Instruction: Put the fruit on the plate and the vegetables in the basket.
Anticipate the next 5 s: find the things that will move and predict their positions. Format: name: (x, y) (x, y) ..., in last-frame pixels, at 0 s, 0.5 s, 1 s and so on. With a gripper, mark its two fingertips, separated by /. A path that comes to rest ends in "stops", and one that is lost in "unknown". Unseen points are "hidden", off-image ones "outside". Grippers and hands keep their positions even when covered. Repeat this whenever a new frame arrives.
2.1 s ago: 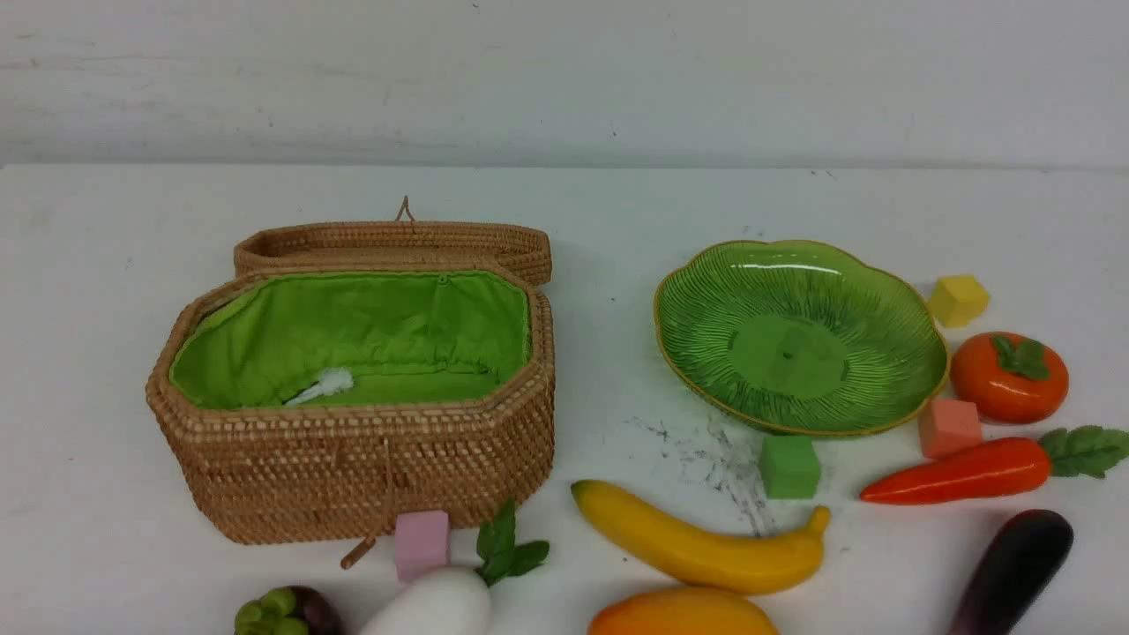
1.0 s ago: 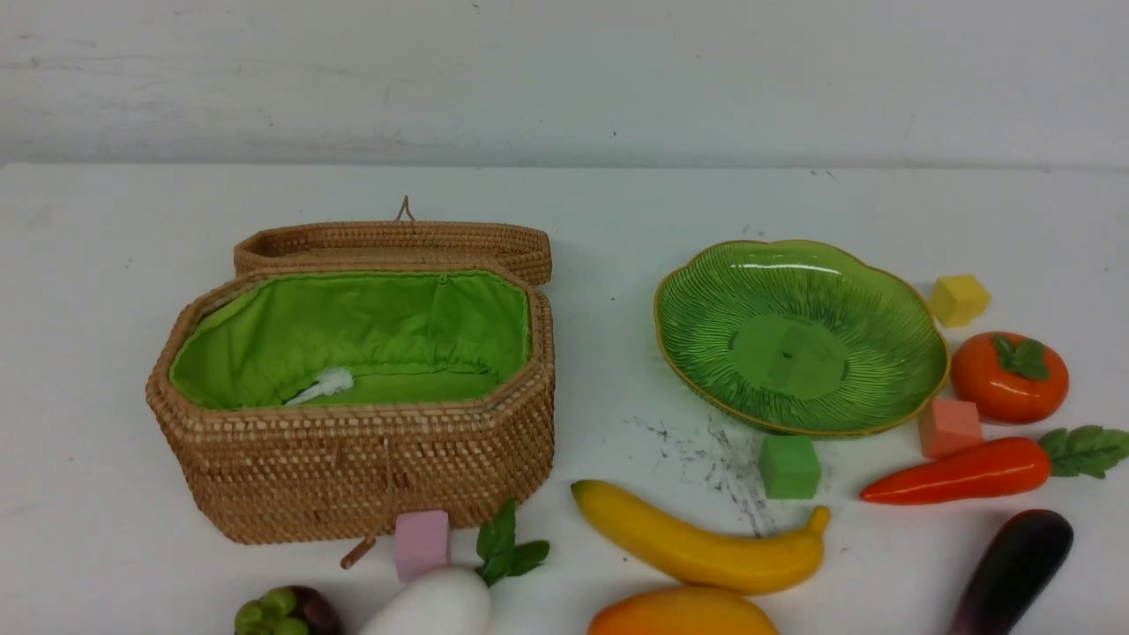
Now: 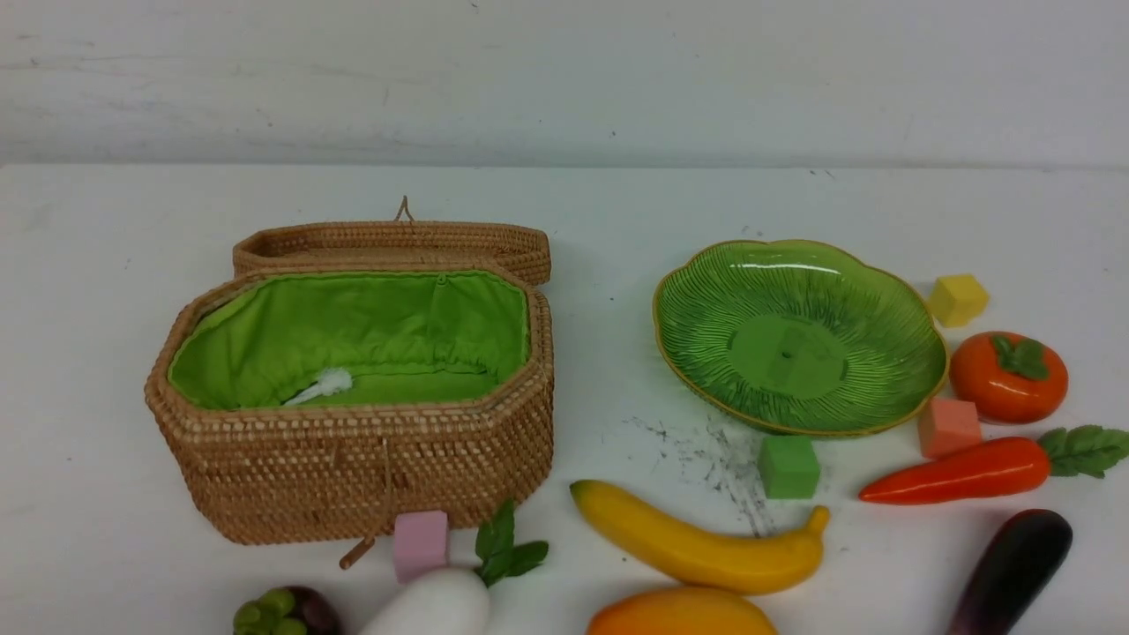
dark purple mangosteen: (289, 621) (289, 621) (289, 621) (289, 621) (289, 621) (289, 621) (288, 377) (379, 240) (517, 263) (654, 287) (729, 301)
robot's left gripper: outside outside (33, 627)/(82, 607) outside (233, 617)/(339, 621) (248, 626)/(332, 631) (199, 452)/(294, 464) (447, 146)/(526, 148) (697, 267)/(760, 299) (701, 280)/(764, 305) (677, 291)/(750, 315)

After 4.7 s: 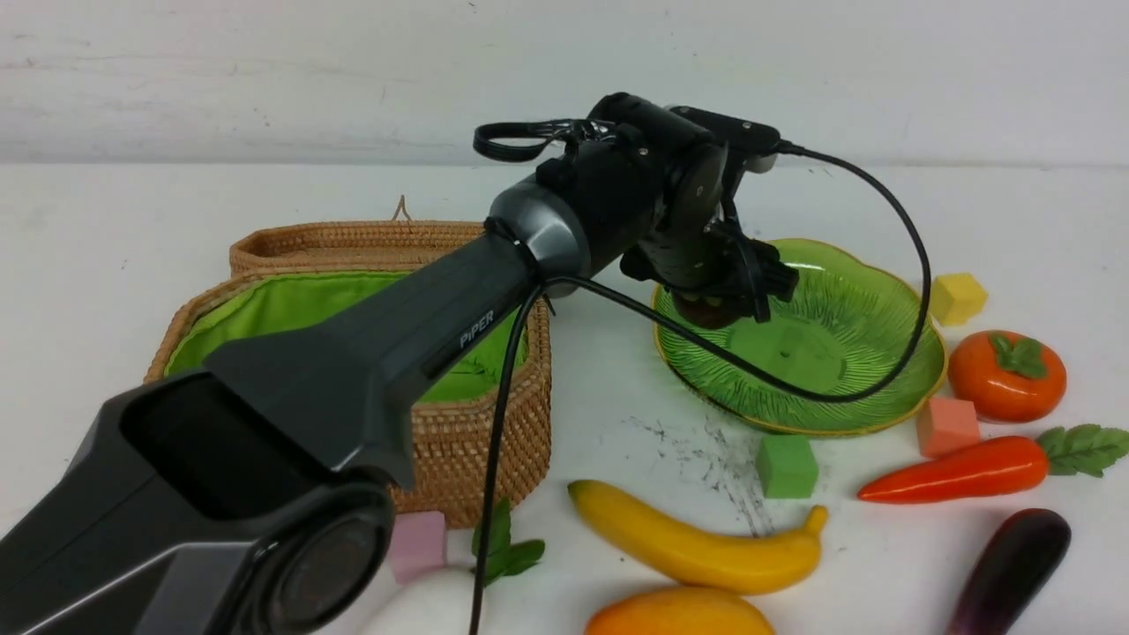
dark purple mangosteen: (709, 296) (742, 305) (775, 313) (801, 319) stops
white radish with leaves: (437, 603) (437, 603) (437, 603) (437, 603) (437, 603) (441, 604) (413, 538) (335, 333) (321, 212) (348, 337) (332, 326)
robot's left gripper: (685, 279)/(750, 301) (680, 258)/(757, 283) (577, 85)/(665, 118) (299, 484)/(378, 550) (366, 605)/outside outside outside (239, 307)/(289, 393) (263, 190)/(310, 257) (301, 312)/(326, 384) (287, 298)/(321, 367)

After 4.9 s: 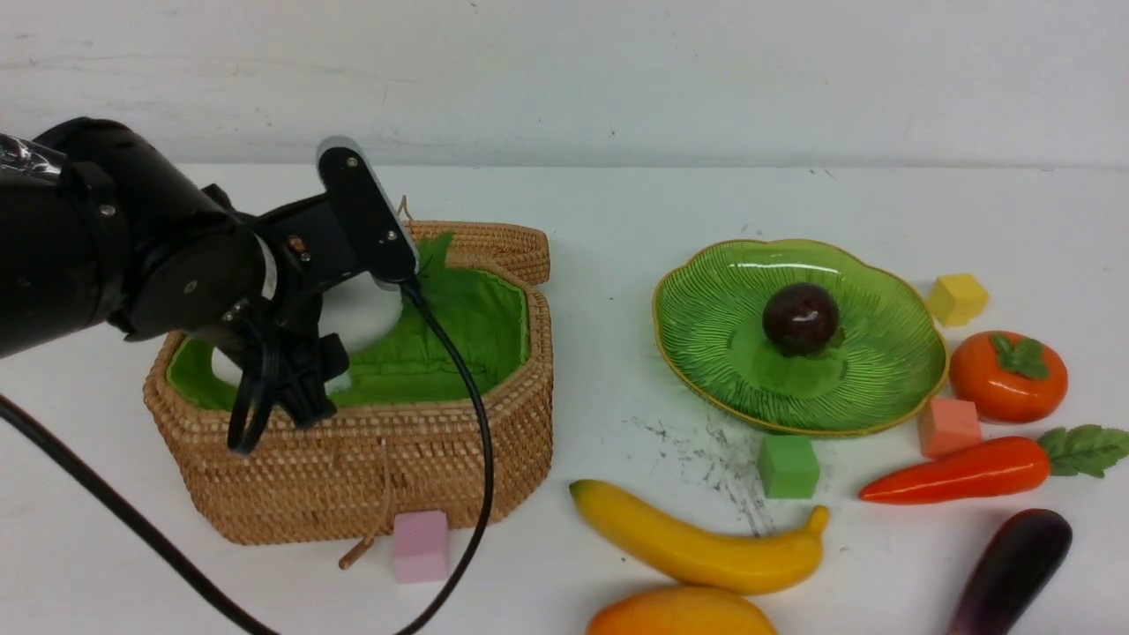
white radish with leaves: (332, 326) hidden hidden hidden hidden hidden hidden hidden (376, 392) stops
orange mango: (683, 624) (683, 624) (683, 624) (683, 624) (683, 624) (687, 627) (699, 632) (711, 633) (716, 633) hidden hidden
robot's left gripper: (289, 298)/(322, 367) (271, 281)/(317, 368) (490, 371)/(540, 441) (466, 544)/(509, 590) (567, 507)/(648, 576) (627, 602)/outside (633, 619)/outside (682, 629)/(684, 633) (722, 563)/(744, 592) outside outside

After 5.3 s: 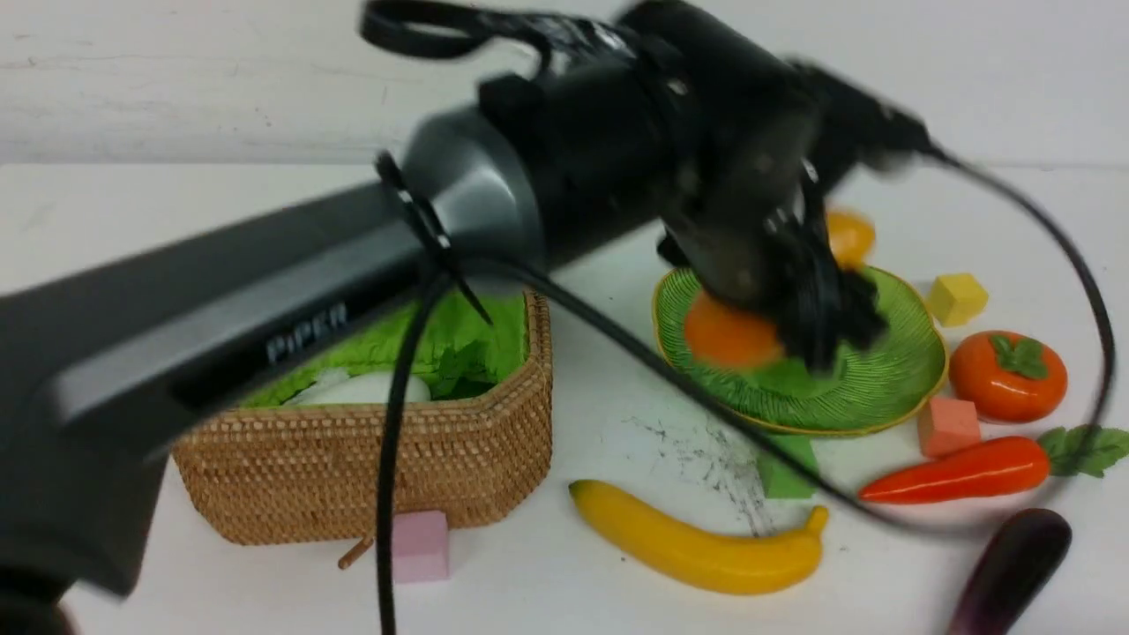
dark purple mangosteen: hidden (804, 317) (823, 310) (845, 302) stops
orange mango: (776, 291) (752, 294) (756, 299) (767, 303) stops
robot's left gripper: (740, 268)/(817, 323) (725, 286)/(795, 309) (721, 288)/(803, 313) (644, 178)/(662, 184) (502, 104)/(502, 104) (242, 530)/(242, 530) outside (213, 618)/(213, 618) outside outside outside

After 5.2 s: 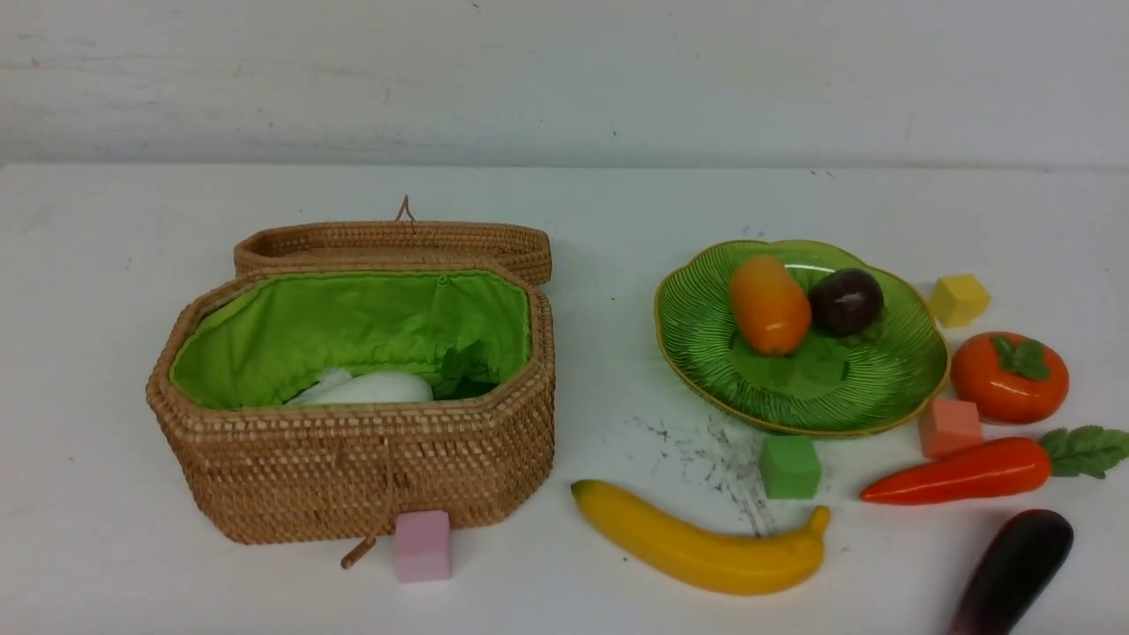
purple eggplant: (1009, 582) (1009, 582) (1009, 582) (1009, 582) (1009, 582) (1009, 582) (1009, 582) (1009, 582) (1011, 582) (858, 511) (602, 393)
robot's right gripper: outside outside outside outside outside outside outside (1015, 573)/(1119, 610) (963, 565)/(1047, 590) (869, 289)/(922, 298) (401, 177)/(447, 152)

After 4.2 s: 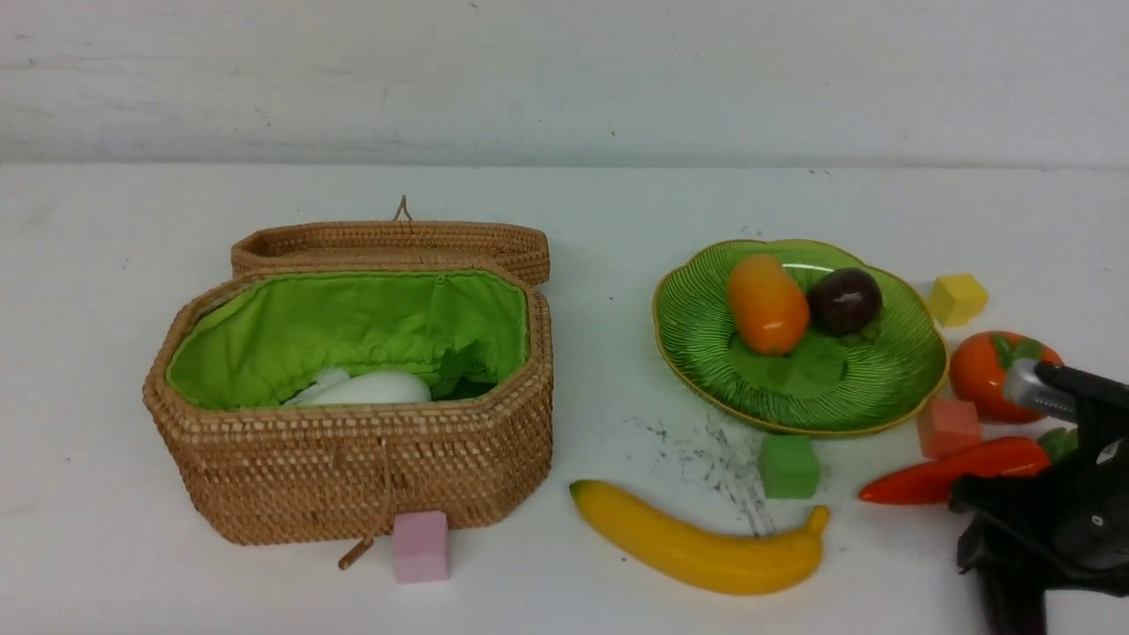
purple eggplant: (1013, 582) (756, 464) (499, 346) (400, 292) (404, 332) (406, 347) stops
orange carrot with leaves: (991, 467) (991, 467) (991, 467) (991, 467) (991, 467) (991, 467) (992, 470) (993, 473) (906, 391) (760, 252) (462, 231)
robot's right gripper: (964, 558)/(1026, 574) (671, 105)/(718, 101) (291, 220)/(333, 176) (334, 280)/(395, 214) (750, 152)/(825, 136) (930, 407)/(1009, 439) (957, 433)/(1016, 493) (904, 459)/(957, 514) (940, 525)/(983, 548) (721, 313)/(762, 324) (377, 324)/(403, 294)

